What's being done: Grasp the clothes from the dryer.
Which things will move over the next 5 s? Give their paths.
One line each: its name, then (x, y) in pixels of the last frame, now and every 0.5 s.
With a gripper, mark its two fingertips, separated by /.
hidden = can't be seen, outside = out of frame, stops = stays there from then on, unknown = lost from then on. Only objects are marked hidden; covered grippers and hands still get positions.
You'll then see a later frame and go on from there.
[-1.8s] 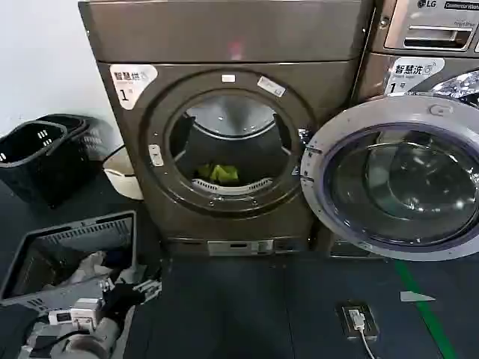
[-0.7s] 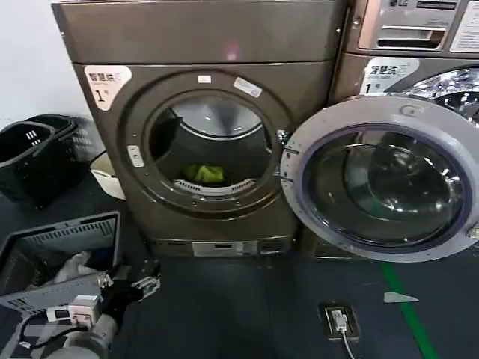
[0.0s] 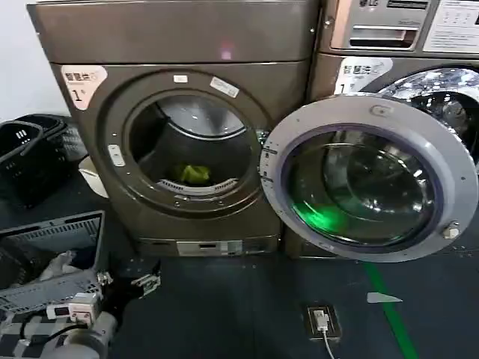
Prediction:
yellow-green cloth: (192, 174) (189, 174) (188, 175) (189, 179) (187, 185) (184, 193) (182, 201) (179, 209) stops
robot's left gripper: (126, 260)/(156, 261) (126, 258)/(156, 259) (127, 254)/(157, 256) (132, 252)/(162, 254) (134, 251)/(163, 253) (134, 251)/(163, 253) (134, 251)/(163, 253) (138, 246)/(167, 248) (146, 233)/(174, 235) (159, 210)/(185, 212) (171, 190)/(195, 193)

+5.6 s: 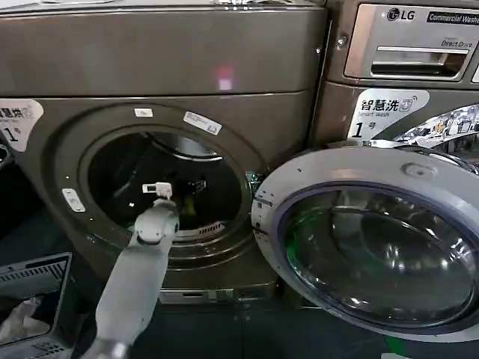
yellow-green cloth: (179, 209) (179, 209) (179, 209) (179, 209) (179, 209) (179, 209) (179, 209) (179, 209) hidden hidden (207, 203)
robot's left gripper: (180, 171)/(202, 173) (184, 159)/(205, 160) (192, 159)/(211, 163) (199, 164)/(215, 173) (210, 174)/(220, 189) (204, 190)/(208, 208) (191, 199)/(190, 218) (176, 207)/(174, 225) (172, 217)/(171, 220) (171, 219)/(171, 219) (185, 212)/(185, 212)

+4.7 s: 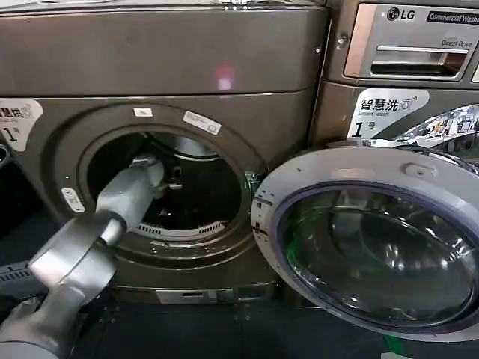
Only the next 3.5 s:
yellow-green cloth: hidden (207, 203) (208, 186) (205, 170) (198, 159) (191, 160) (188, 165) (187, 168)
robot's left gripper: (174, 218)/(174, 218) (194, 204)/(194, 204) (204, 185)/(204, 185) (204, 165)/(204, 165) (195, 148)/(195, 148) (188, 155)/(188, 155) (183, 164)/(183, 164) (183, 167)/(183, 167)

